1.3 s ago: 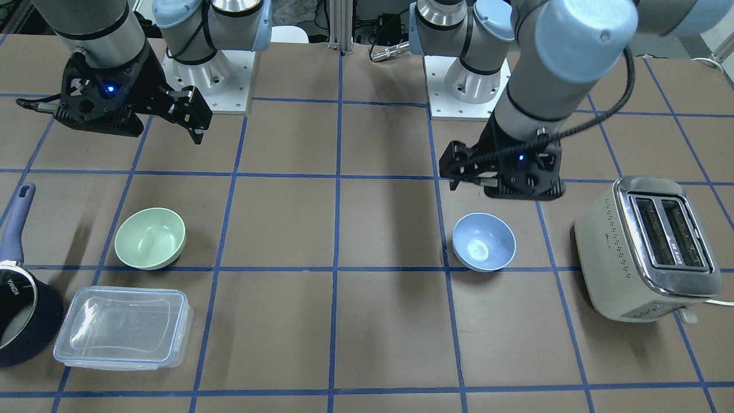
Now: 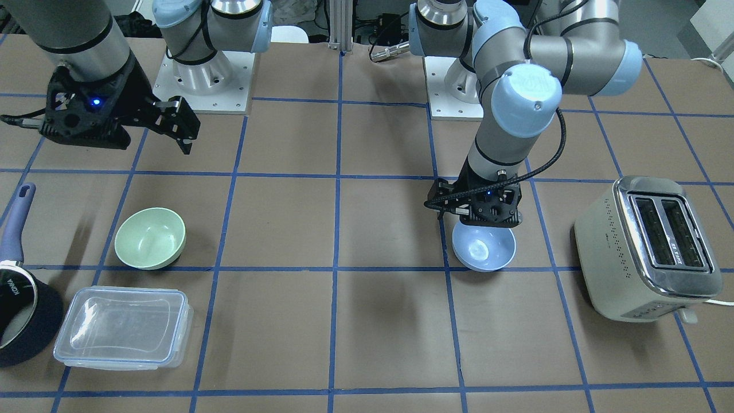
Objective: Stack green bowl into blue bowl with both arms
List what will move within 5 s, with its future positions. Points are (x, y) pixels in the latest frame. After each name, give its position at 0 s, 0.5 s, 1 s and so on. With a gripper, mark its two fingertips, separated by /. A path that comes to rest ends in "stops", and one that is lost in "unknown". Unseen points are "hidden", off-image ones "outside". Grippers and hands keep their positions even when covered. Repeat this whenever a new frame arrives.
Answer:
green bowl: (150, 239) (150, 239) (150, 239) (150, 239) (150, 239) (146, 238) (138, 235) (193, 235) (260, 235) (325, 236) (332, 248)
blue bowl: (483, 242) (483, 242) (481, 252) (463, 264) (389, 261) (348, 258) (339, 256) stops
robot's left gripper: (487, 217)/(442, 215) (481, 239)/(440, 238) (469, 247)/(445, 246) (436, 263)/(434, 263) (356, 261)/(354, 261) (309, 255)/(307, 255) (338, 258)/(300, 257) (446, 242)/(395, 238) (517, 191)/(463, 186) (531, 172)/(474, 168) (526, 170)/(470, 166)
robot's right gripper: (186, 151)/(129, 146) (121, 190)/(67, 186) (126, 222)/(82, 220) (138, 231)/(98, 230) (141, 239)/(105, 238) (130, 240)/(124, 240) (119, 238)/(117, 238) (131, 238)/(129, 238) (245, 238)/(242, 238) (296, 240)/(293, 240) (308, 243)/(306, 243)

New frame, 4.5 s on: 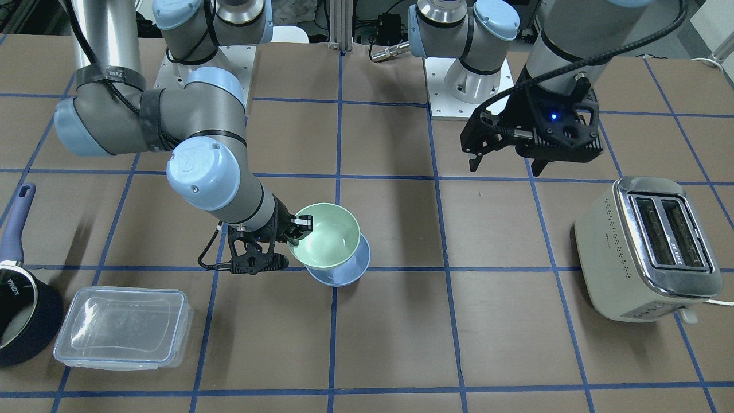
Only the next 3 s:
green bowl: (325, 235) (332, 247) stops
robot's right gripper: (295, 239)/(293, 239) (308, 243)/(305, 243) (315, 246)/(287, 250) (260, 226)/(211, 226) (207, 162)/(153, 157) (201, 141)/(146, 134) (202, 139)/(147, 133)

